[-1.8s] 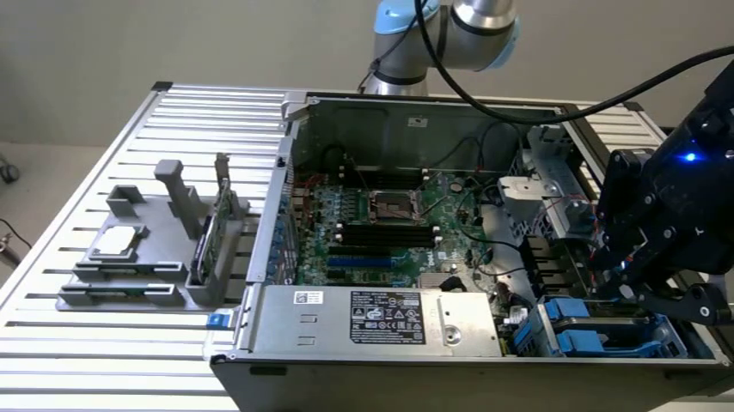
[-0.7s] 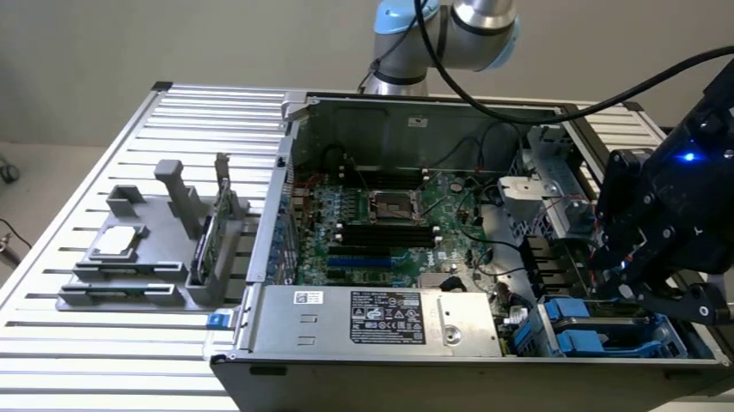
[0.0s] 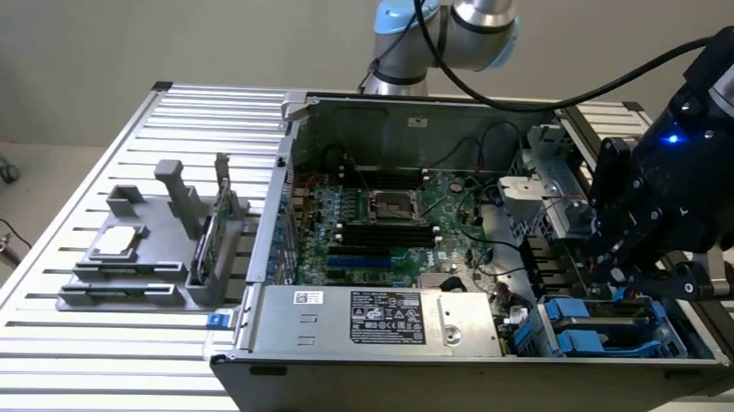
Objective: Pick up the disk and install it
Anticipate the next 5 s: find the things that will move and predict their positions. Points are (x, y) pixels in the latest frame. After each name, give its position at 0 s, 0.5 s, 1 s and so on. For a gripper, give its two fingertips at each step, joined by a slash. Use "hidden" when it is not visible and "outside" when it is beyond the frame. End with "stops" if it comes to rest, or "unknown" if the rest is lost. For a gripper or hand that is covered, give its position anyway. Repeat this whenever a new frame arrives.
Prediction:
gripper: (602, 283)/(591, 259) (604, 275)/(594, 252) (614, 277)/(603, 254) (616, 281)/(606, 258) (621, 284)/(610, 261) (619, 287)/(608, 265) (616, 286)/(608, 268) (613, 281)/(610, 274) (611, 284)/(608, 277) (608, 287)/(605, 280) (607, 290)/(604, 283)

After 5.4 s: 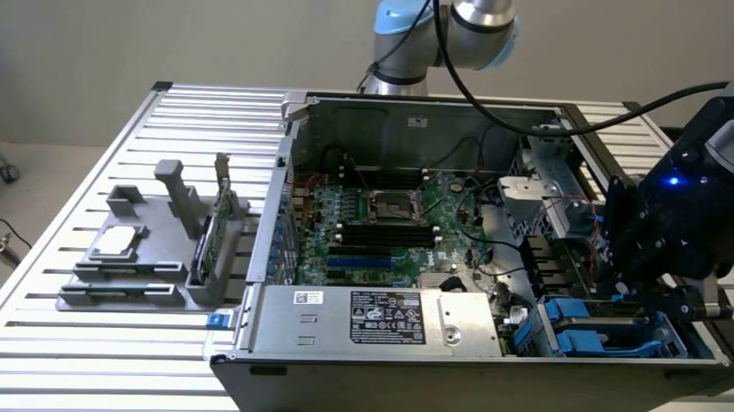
gripper: (607, 293)/(604, 286) (608, 297)/(605, 290) (609, 301)/(606, 294) (608, 303)/(605, 296) (608, 305)/(605, 298) (607, 306)/(604, 299) (606, 307)/(603, 300) (606, 308)/(603, 301) (608, 313)/(601, 298) (612, 311)/(606, 295) (600, 310)/(594, 294)

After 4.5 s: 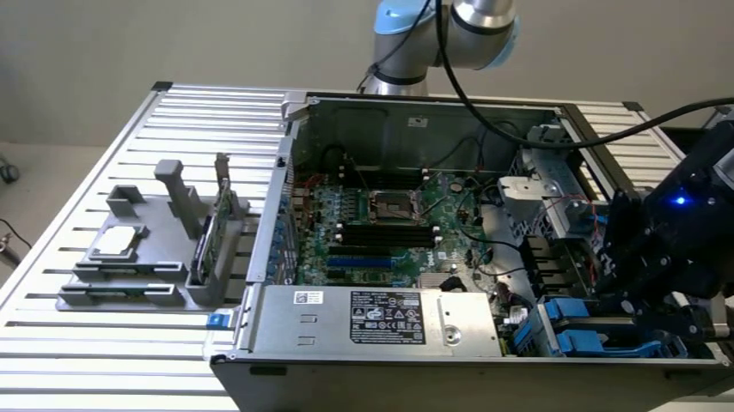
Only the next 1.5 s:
gripper: (612, 311)/(606, 295) (600, 310)/(594, 294) (592, 306)/(586, 291) (591, 294)/(591, 293)

